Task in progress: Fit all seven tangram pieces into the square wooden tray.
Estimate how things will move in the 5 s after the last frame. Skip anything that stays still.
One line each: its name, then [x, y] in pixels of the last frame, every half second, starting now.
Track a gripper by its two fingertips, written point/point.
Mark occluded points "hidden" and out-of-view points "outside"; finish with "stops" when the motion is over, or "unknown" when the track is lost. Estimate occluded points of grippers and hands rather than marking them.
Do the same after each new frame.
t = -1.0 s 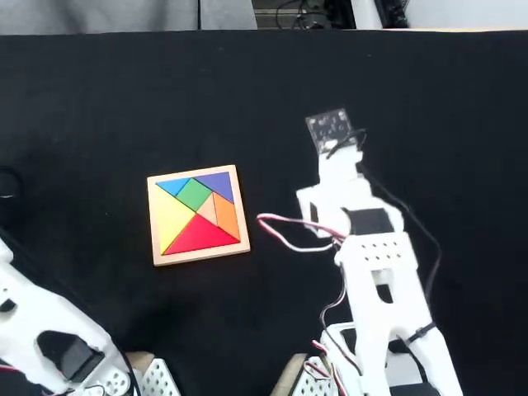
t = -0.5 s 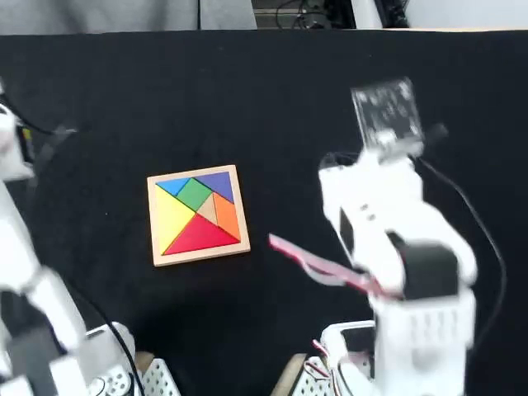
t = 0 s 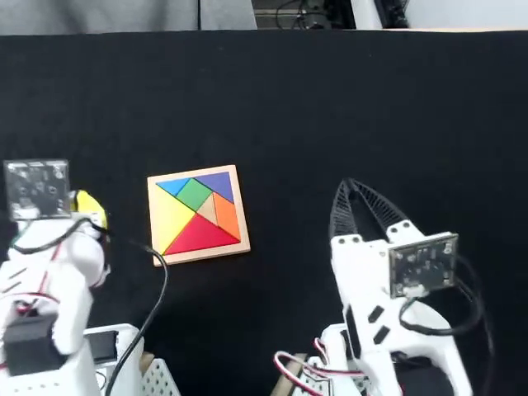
left gripper: [81, 191]/[73, 192] [106, 215]/[99, 215] [121, 237]/[114, 238] [122, 258]/[115, 259] [123, 279]/[116, 280] stops
right gripper: [351, 179]/[344, 181] [359, 199]/[353, 200] [362, 221]/[356, 221] [355, 246]/[349, 247] [348, 271]/[342, 272] stops

